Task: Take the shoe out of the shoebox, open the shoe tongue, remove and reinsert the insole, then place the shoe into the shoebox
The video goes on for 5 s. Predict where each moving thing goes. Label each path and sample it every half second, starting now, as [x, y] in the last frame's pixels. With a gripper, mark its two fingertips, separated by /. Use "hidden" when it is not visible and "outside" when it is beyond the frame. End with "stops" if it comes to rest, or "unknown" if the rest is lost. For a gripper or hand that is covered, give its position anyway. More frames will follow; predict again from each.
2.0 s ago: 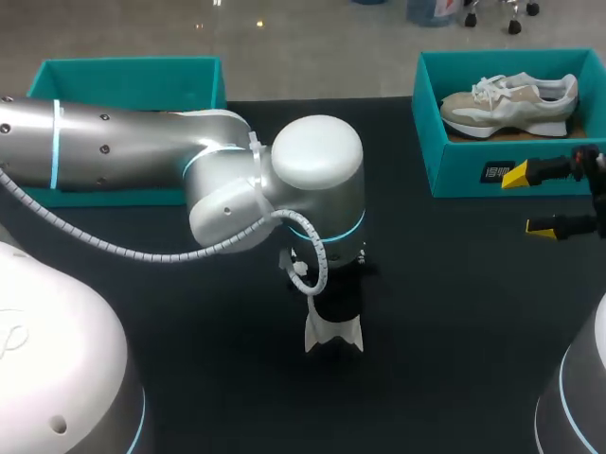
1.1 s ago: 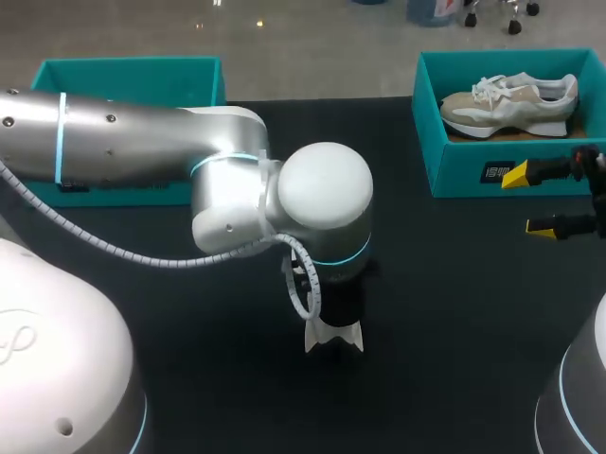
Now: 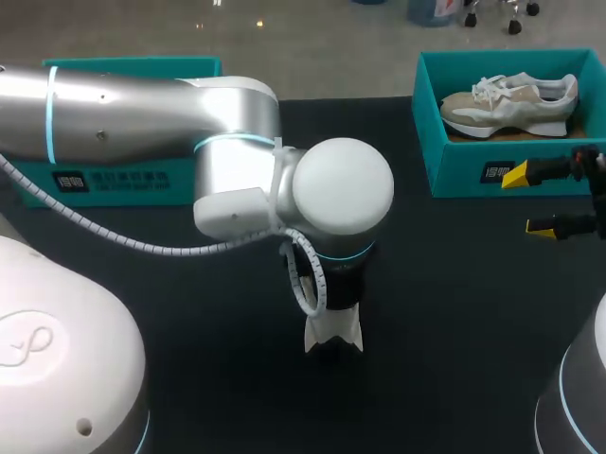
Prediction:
robot's left gripper: [343, 267]/[311, 272] [352, 265]/[303, 273] [351, 246]/[302, 255] [335, 219]/[289, 230] [315, 217]/[305, 219] [311, 222]/[310, 222] [319, 243]/[318, 243] [322, 242]/[321, 242] [325, 259]/[325, 259] [331, 250]/[330, 250] [327, 253]/[327, 253]

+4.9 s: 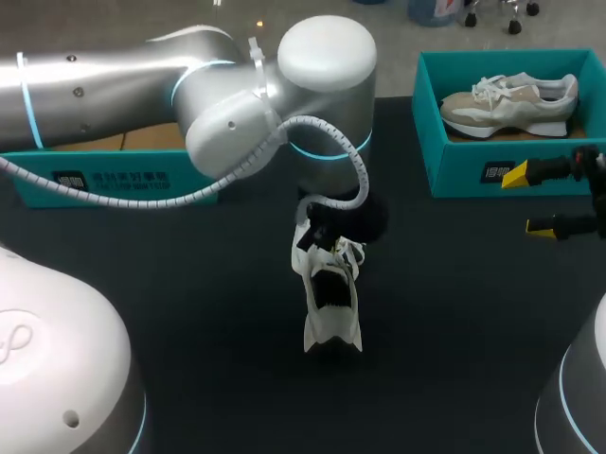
white sneaker with navy logo: [329, 282] [329, 282] [329, 282] [329, 282] [329, 282] [329, 282] [328, 279] [319, 259] [312, 221] [305, 184] [306, 182]
robot's left gripper: [329, 249]/[329, 249] [325, 255]/[325, 256] [336, 279]/[335, 280] [334, 298]/[334, 321] [335, 304]/[341, 353] [334, 319]/[339, 367] [337, 339]/[339, 353] [329, 327]/[330, 336] [323, 277]/[323, 286] [315, 250]/[315, 259] [307, 248]/[306, 257]

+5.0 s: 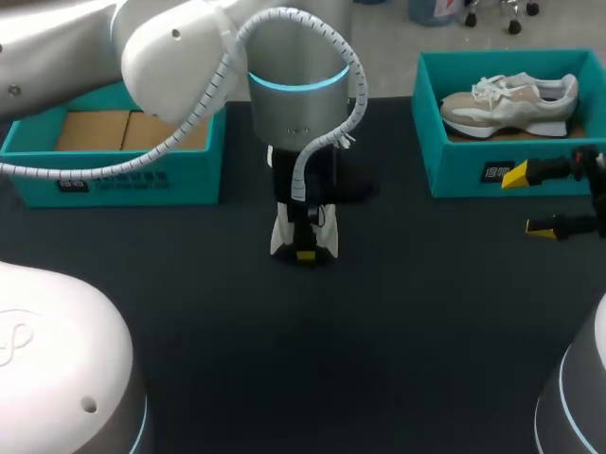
white sneaker with navy logo: [306, 182] [246, 170] [184, 156] [122, 143] [87, 135] [65, 124] [48, 110] [30, 96] [36, 85] [49, 86] [61, 87]
robot's left gripper: [307, 248]/[306, 257] [242, 233]/[240, 241] [174, 210]/[169, 216] [99, 197]/[95, 203] [54, 179]/[49, 185] [55, 177]/[51, 183] [37, 168]/[33, 175] [2, 146]/outside [5, 128]/[1, 133] [10, 120]/[3, 125] outside

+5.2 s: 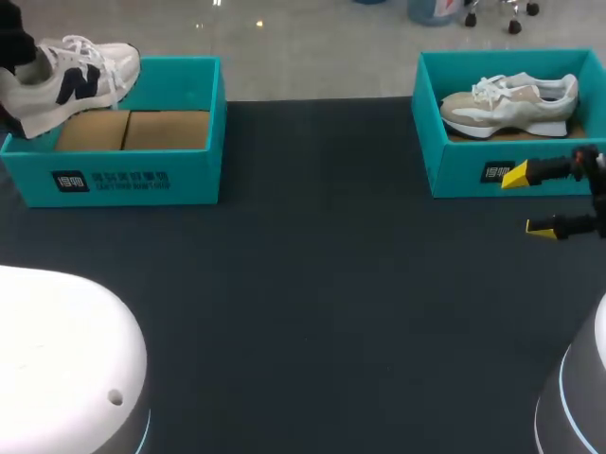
white sneaker with navy logo: [66, 87] [74, 90] [80, 91] [86, 91] [98, 106] [111, 130] [119, 147] [121, 151] stops
robot's left gripper: [0, 110]/outside outside outside outside [19, 100]/[10, 99] [37, 130]/[29, 128] [51, 154]/[42, 153] [60, 160]/[45, 157] [76, 139]/[33, 133] [68, 95]/[20, 98] [54, 69]/[4, 75]

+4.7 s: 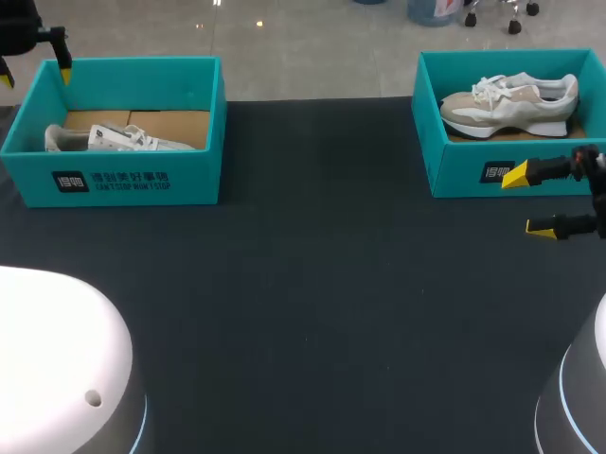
robot's left gripper: [62, 81]/[13, 86] [54, 70]/[4, 76] stops
robot's right gripper: [503, 186]/[525, 225] [512, 173]/[538, 207] [527, 113]/[559, 142] [532, 79]/[565, 107] [536, 76]/[576, 98] [543, 72]/[591, 83] [539, 62]/[588, 72] [548, 62]/[596, 67] [549, 66]/[595, 70] [549, 64]/[594, 68] [555, 73]/[599, 74]

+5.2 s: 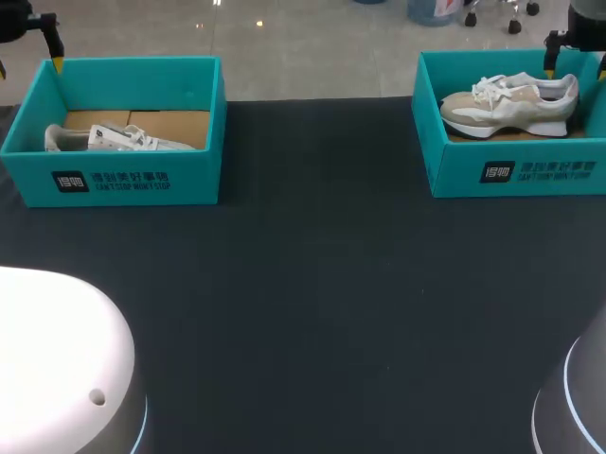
beige and white sneaker: [510, 108] [510, 108] [510, 108] [510, 108] [511, 110] [511, 111] [522, 88] [533, 53] [531, 35] [529, 34] [525, 45]
robot's right gripper: [553, 76]/[596, 76] [551, 88]/[593, 87] [549, 92]/[587, 90] [547, 104]/[584, 103] [555, 110]/[577, 109] [567, 110]/[574, 109] [583, 95]/[590, 95] [601, 59]/outside outside outside [604, 33]/outside

